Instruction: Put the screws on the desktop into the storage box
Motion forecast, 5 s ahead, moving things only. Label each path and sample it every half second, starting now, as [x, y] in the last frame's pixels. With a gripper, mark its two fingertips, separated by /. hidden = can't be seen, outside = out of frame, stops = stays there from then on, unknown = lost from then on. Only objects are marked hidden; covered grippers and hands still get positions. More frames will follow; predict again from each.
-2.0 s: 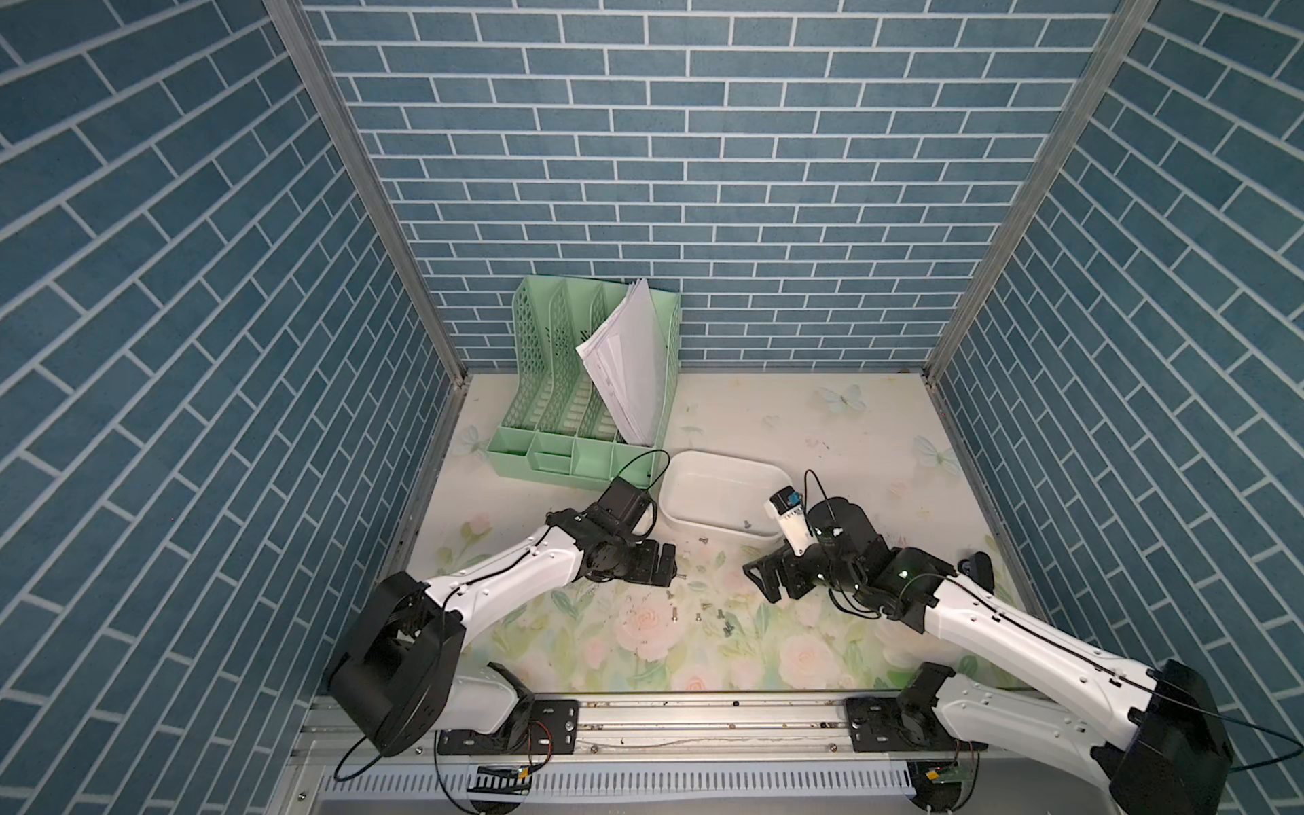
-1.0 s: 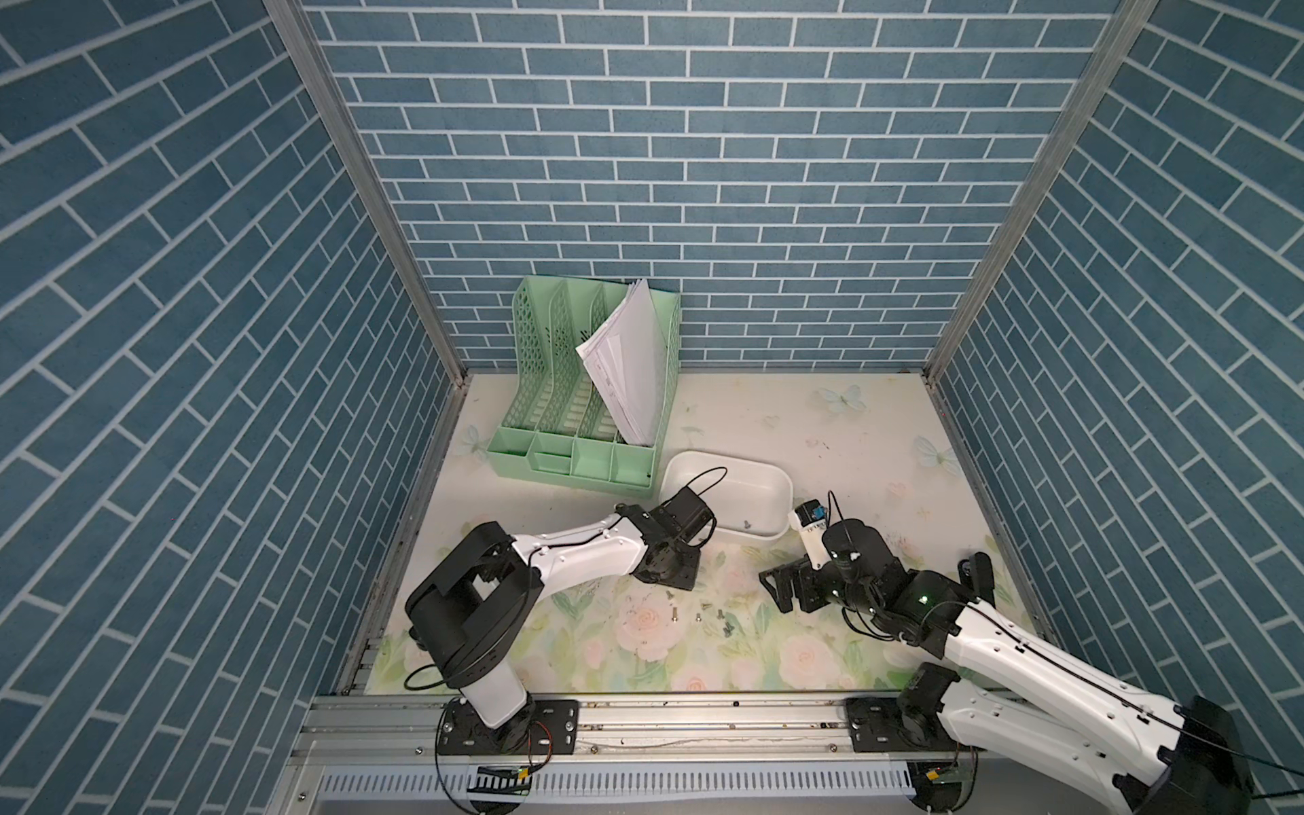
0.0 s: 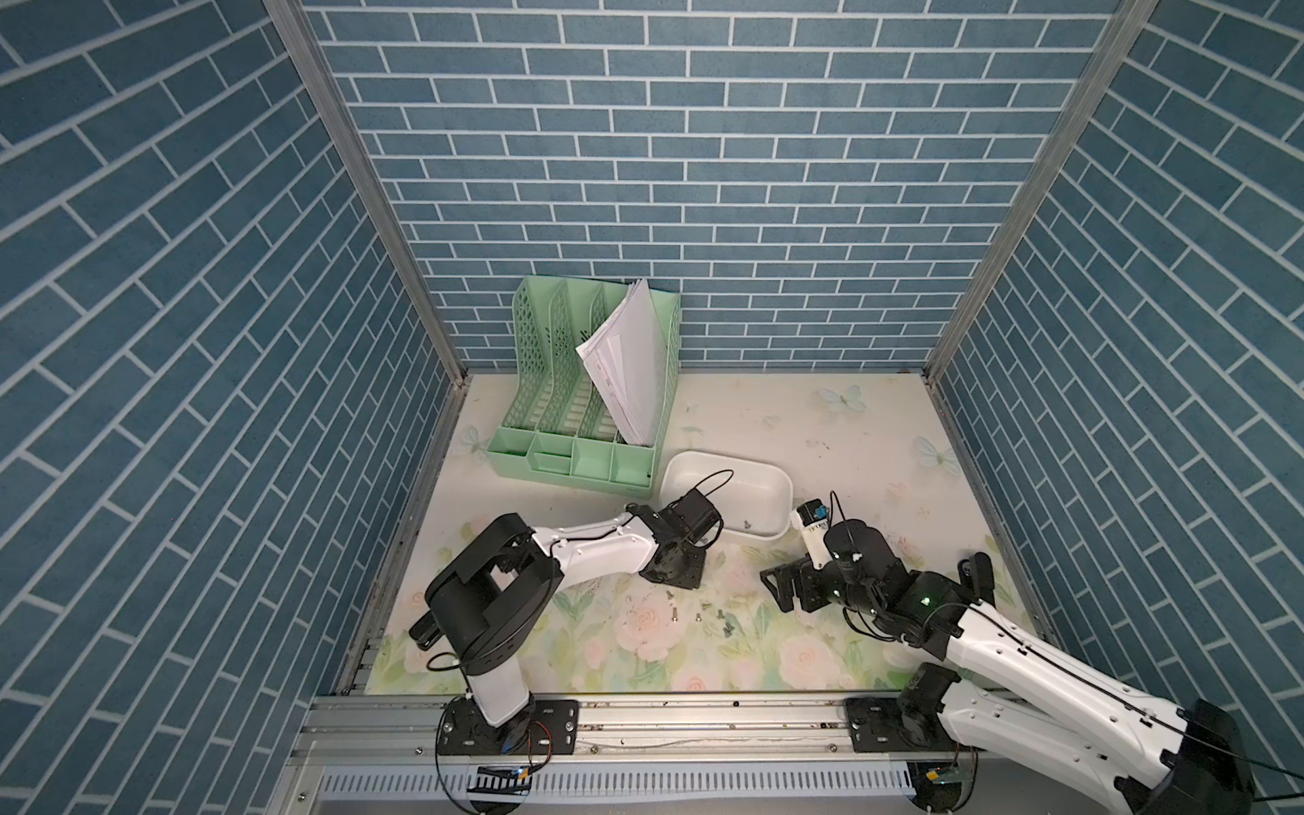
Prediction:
robot's left gripper: [676, 573]/[691, 576] [678, 574]/[691, 577] [693, 558]/[705, 560] [713, 511]/[725, 514] [698, 498]/[729, 504] [664, 492]/[713, 500] [624, 543]/[674, 550] [611, 567]/[660, 574] [619, 564]/[665, 571] stops
robot's right gripper: [762, 575]/[806, 557] [762, 574]/[807, 557] [766, 569]/[812, 554] [772, 563]/[819, 550] [770, 567]/[817, 554] [756, 593]/[800, 574] [739, 610]/[773, 588] [718, 612]/[740, 596] [714, 621]/[732, 608] stops

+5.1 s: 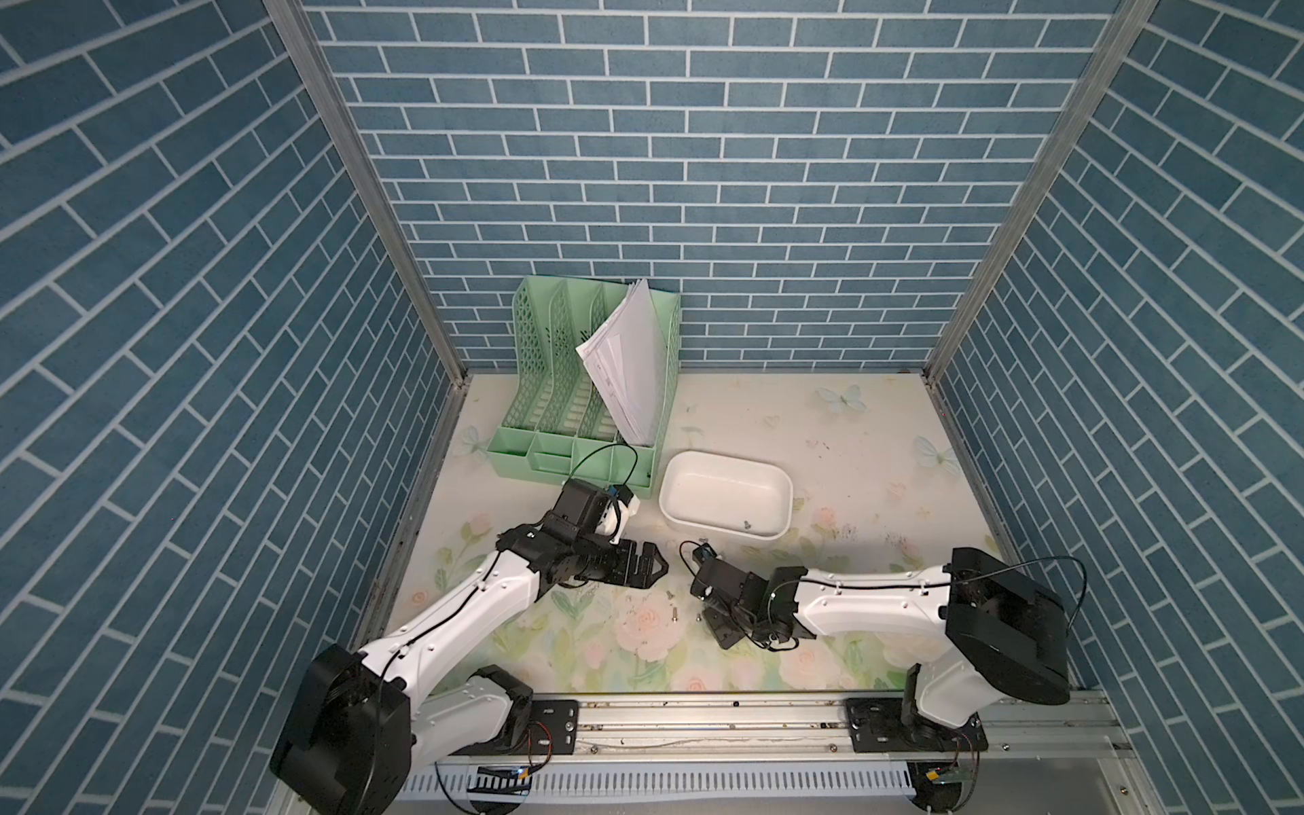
robot's right gripper: [715, 616]/[722, 611] [720, 609]/[724, 607] [732, 567]/[735, 566] [741, 540]/[748, 536] [739, 571]/[751, 562] [727, 587]/[740, 576] [738, 592]/[755, 582] [763, 615]/[783, 604] [754, 620]/[773, 609] [743, 617]/[762, 605] [746, 617]/[762, 608]

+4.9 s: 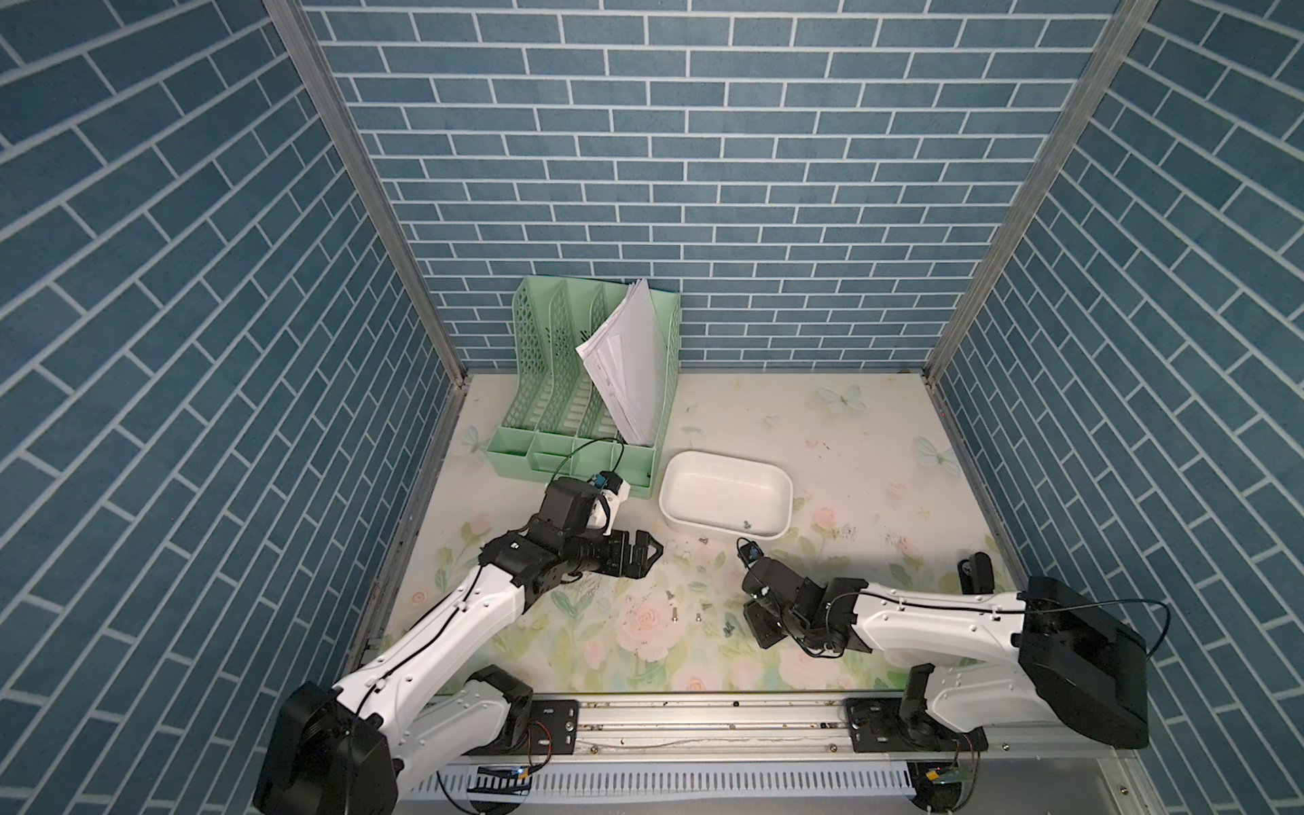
robot's left gripper: [618, 543]/[662, 550] [617, 542]/[661, 550] [617, 542]/[661, 550] [617, 542]/[661, 550] [617, 542]/[661, 550] [617, 543]/[661, 550] [616, 543]/[660, 550] [618, 552]/[664, 560] [636, 571]/[681, 582] [658, 580]/[689, 588] [662, 589]/[682, 593]
robot's right gripper: [745, 616]/[762, 607] [748, 616]/[761, 609] [750, 617]/[758, 612] [753, 617]/[759, 614] [753, 597]/[758, 594] [749, 528]/[755, 525] [737, 490]/[752, 484] [737, 537]/[779, 515] [742, 609]/[778, 581] [753, 613]/[788, 585] [753, 612]/[788, 585]

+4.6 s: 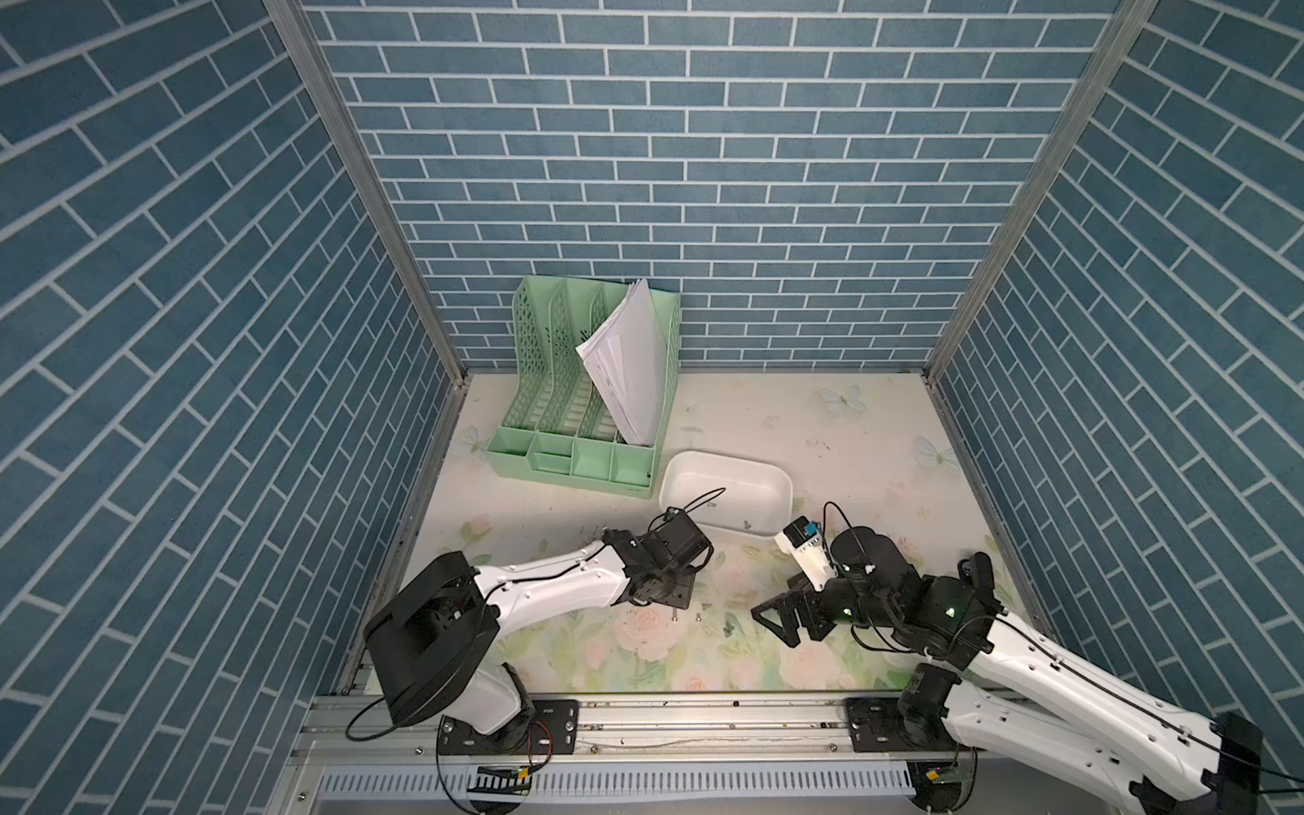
robot's left gripper: [659, 582]/[687, 588] [662, 590]/[681, 594] [664, 594]/[678, 597] [669, 596]/[676, 598] [674, 590]/[680, 591] [697, 536]/[703, 537] [702, 499]/[718, 501] [669, 488]/[719, 492] [604, 538]/[656, 542] [584, 556]/[637, 557] [585, 557]/[638, 558]
robot's right gripper: [753, 613]/[788, 585] [753, 612]/[789, 585] [753, 612]/[789, 584] [753, 612]/[789, 584] [755, 609]/[791, 582] [761, 599]/[799, 574] [764, 594]/[805, 573] [757, 605]/[799, 582] [733, 626]/[767, 602] [704, 615]/[726, 597] [705, 620]/[722, 604]

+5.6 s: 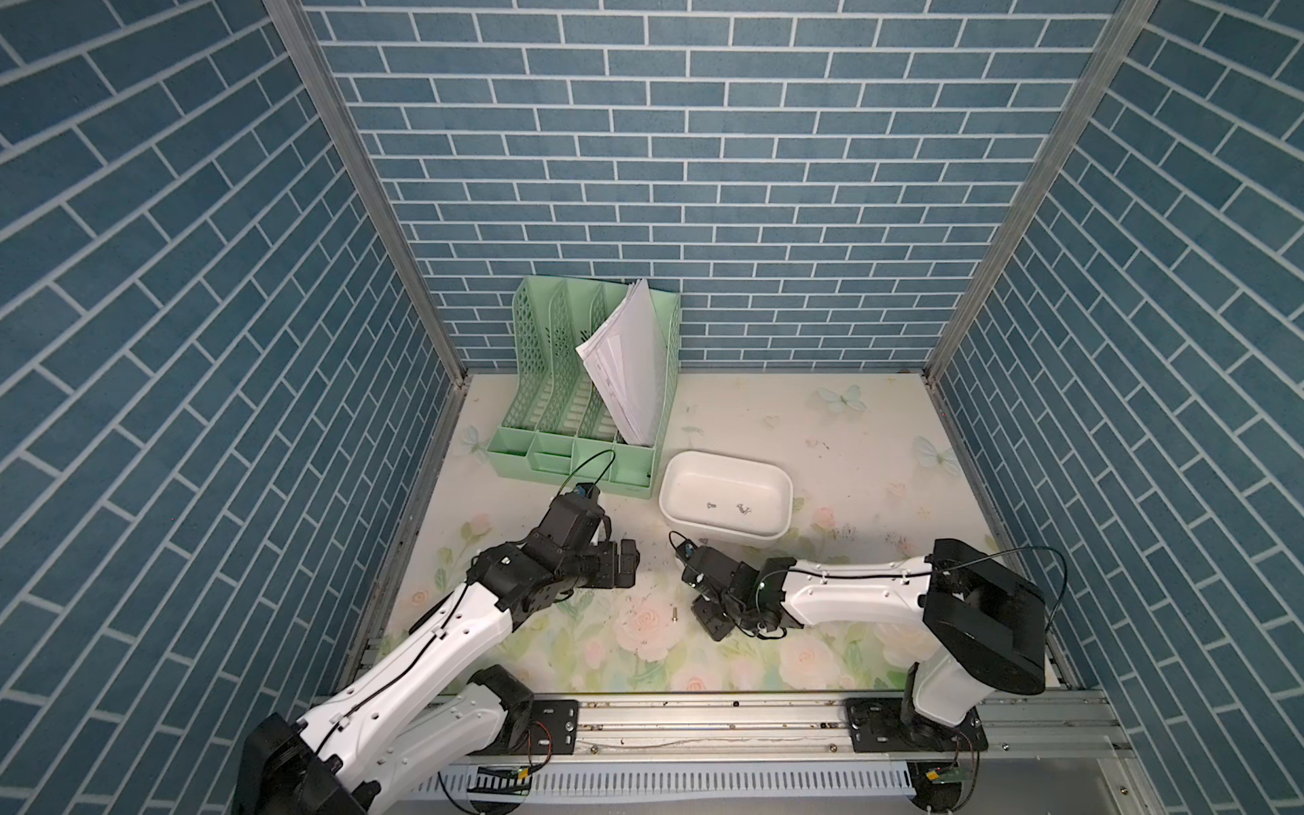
robot's left gripper: [586, 557]/[638, 558] [586, 556]/[638, 557] [586, 556]/[638, 557] [587, 557]/[640, 558] [589, 557]/[641, 559] [589, 559]/[641, 561] [596, 563]/[647, 566] [626, 582]/[676, 592] [656, 601]/[685, 608] [669, 611]/[684, 615] [673, 616]/[682, 619]
robot's right gripper: [700, 610]/[713, 598] [699, 603]/[707, 596] [702, 596]/[706, 592] [725, 561]/[730, 558] [742, 504]/[747, 502] [727, 491]/[754, 478] [742, 522]/[782, 502] [744, 585]/[780, 558] [758, 604]/[793, 578] stops

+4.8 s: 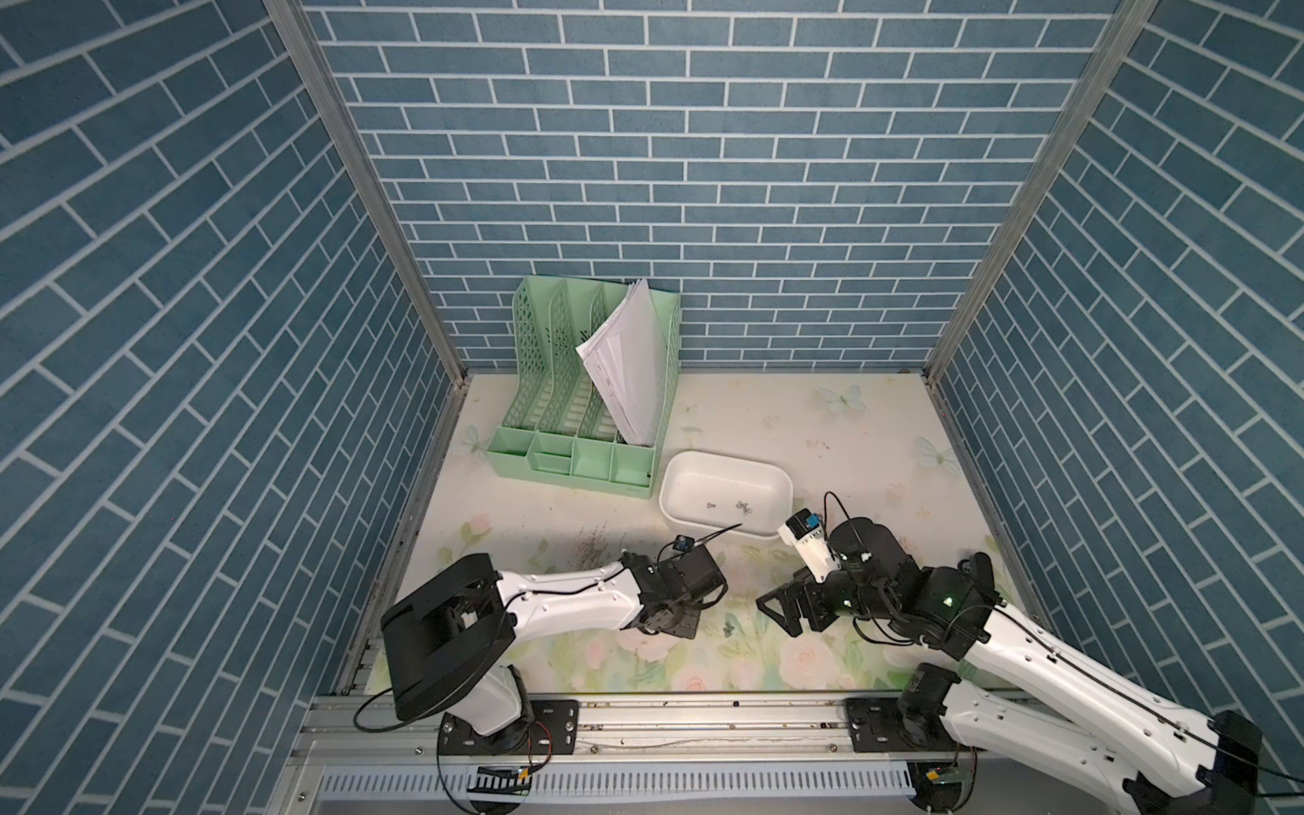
robot's left gripper: [672, 614]/[683, 617] [674, 617]/[680, 619] [679, 611]/[684, 612] [694, 551]/[699, 551] [715, 504]/[719, 505] [690, 492]/[736, 498] [649, 510]/[699, 518] [592, 579]/[645, 581] [577, 591]/[631, 590] stops
robot's right gripper: [758, 604]/[794, 578] [758, 604]/[794, 578] [762, 598]/[799, 573] [775, 579]/[814, 558] [773, 574]/[811, 554] [771, 573]/[811, 554] [755, 596]/[792, 574] [713, 615]/[738, 592] [687, 625]/[704, 610] stops

